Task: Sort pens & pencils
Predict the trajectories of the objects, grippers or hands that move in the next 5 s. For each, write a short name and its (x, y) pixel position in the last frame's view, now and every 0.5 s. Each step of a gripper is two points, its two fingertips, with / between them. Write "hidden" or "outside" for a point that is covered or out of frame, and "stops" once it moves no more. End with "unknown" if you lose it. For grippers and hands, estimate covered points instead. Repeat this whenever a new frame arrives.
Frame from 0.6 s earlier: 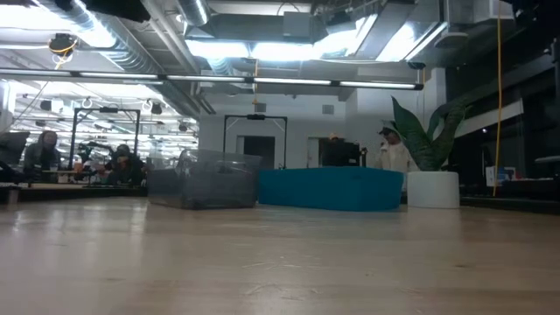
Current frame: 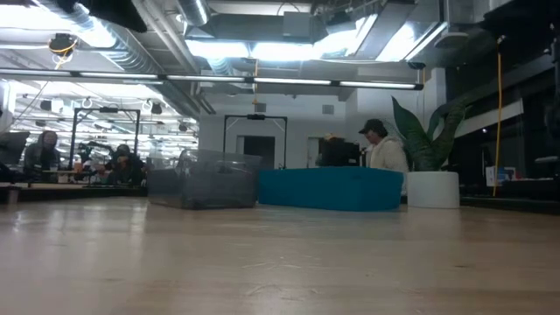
robot's left gripper: (146, 32)/(147, 32) (129, 48)/(129, 48) (140, 32)/(140, 32) (142, 47)/(143, 46) (154, 56)/(155, 54) (179, 108)/(179, 108) (172, 139)/(173, 139) (166, 150)/(166, 150) (170, 154)/(171, 153) (191, 148)/(191, 148) (197, 135)/(197, 135)
robot's right gripper: (482, 16)/(478, 22) (544, 3)/(539, 10) outside outside/(500, 0) outside/(477, 2) (471, 21)/(465, 29) (460, 55)/(455, 61) (447, 75)/(443, 81) (450, 74)/(443, 79) (452, 81)/(446, 86) (452, 81)/(445, 86)

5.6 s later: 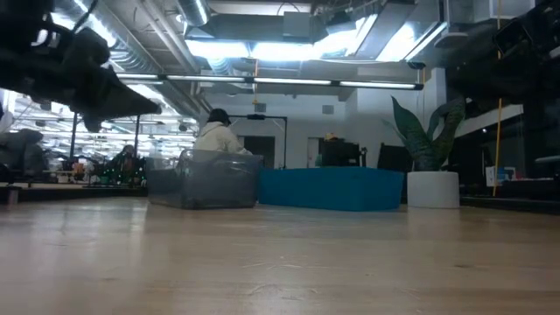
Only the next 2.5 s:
robot's left gripper: (160, 109)/(160, 109) (151, 76)/(151, 76) (145, 70)/(144, 67) stops

